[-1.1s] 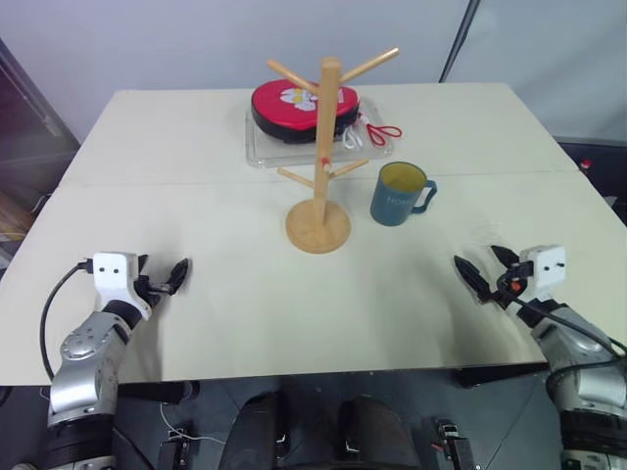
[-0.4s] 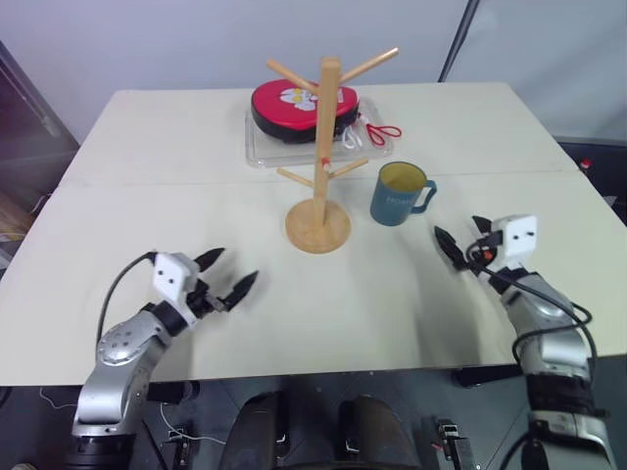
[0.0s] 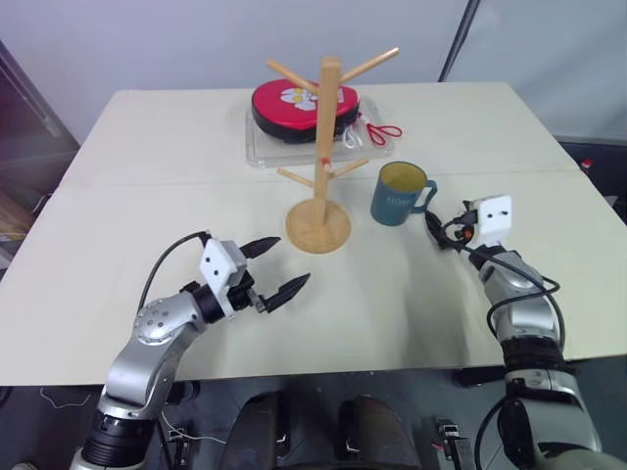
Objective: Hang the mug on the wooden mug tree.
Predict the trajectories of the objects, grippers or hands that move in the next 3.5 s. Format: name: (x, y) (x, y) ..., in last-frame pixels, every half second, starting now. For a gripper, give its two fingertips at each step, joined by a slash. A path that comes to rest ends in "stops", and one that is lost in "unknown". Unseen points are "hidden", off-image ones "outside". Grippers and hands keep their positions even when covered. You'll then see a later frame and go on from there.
teal mug with yellow interior: (401, 194) (401, 194) (401, 194) (378, 197) (350, 201) (324, 199) (315, 197) (306, 194)
left gripper: (281, 238)/(311, 273) (293, 238)/(322, 275) (295, 234)/(323, 271) (273, 223)/(303, 259) (246, 210)/(278, 245) (218, 192)/(251, 228) (224, 184)/(256, 223) (229, 176)/(262, 218)
right gripper: (426, 211)/(463, 201) (422, 207)/(459, 196) (416, 201)/(447, 190) (396, 193)/(410, 185) (370, 186)/(379, 176) (346, 173)/(351, 163) (333, 173)/(338, 163) (320, 173)/(325, 164)

